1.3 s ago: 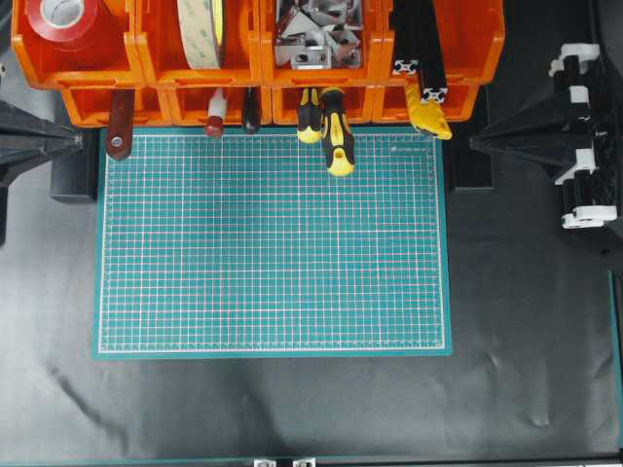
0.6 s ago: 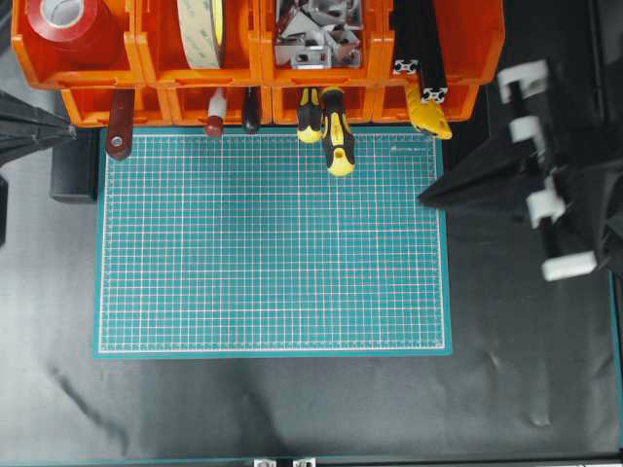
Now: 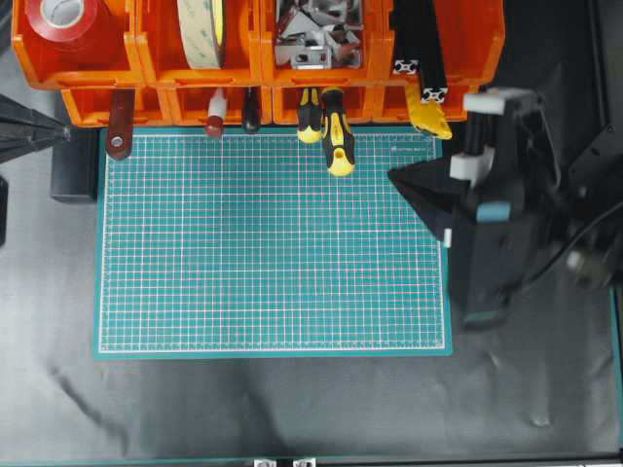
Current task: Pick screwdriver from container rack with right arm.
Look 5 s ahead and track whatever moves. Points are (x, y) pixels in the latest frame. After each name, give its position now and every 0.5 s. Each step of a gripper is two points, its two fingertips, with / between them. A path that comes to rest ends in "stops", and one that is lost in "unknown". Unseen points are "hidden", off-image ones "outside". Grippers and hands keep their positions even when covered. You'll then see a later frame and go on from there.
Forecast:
large yellow-black screwdriver: (335, 113) (335, 113) (335, 113) (335, 113) (335, 113) (342, 116) (365, 150) (394, 204) (386, 286) (312, 291) (277, 252)
robot's left gripper: (67, 122)/(66, 131) (71, 127)/(71, 136) (69, 127)/(68, 135) (71, 128)/(70, 136) (77, 133)/(77, 142) (76, 135)/(75, 143) (72, 137)/(72, 146) (68, 138)/(67, 146) (28, 129)/(27, 138) (25, 123)/(24, 132) (25, 122)/(24, 131)
robot's right gripper: (381, 200)/(382, 186) (359, 221)/(361, 208) (351, 255)/(348, 206) (334, 213)/(325, 165) (330, 193)/(323, 154) (330, 182)/(328, 154) (356, 216)/(355, 189) (390, 286)/(390, 263) (405, 384)/(402, 370) (337, 370)/(325, 353) (306, 307)/(291, 287)

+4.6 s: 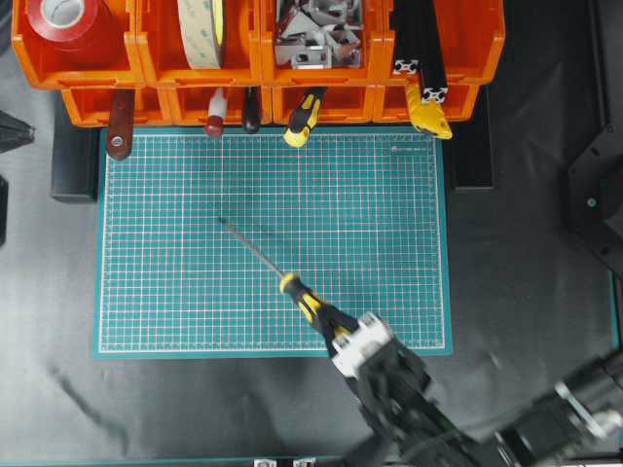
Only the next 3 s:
large yellow-black screwdriver: (292, 285) (273, 243) (273, 246) (296, 242) (334, 227) stops
robot's right gripper: (323, 350)/(309, 332) (307, 307)/(292, 286) (308, 318)/(292, 298) (329, 351)/(297, 313) (321, 359)/(297, 310) (319, 350)/(316, 279) (387, 334)/(392, 254)

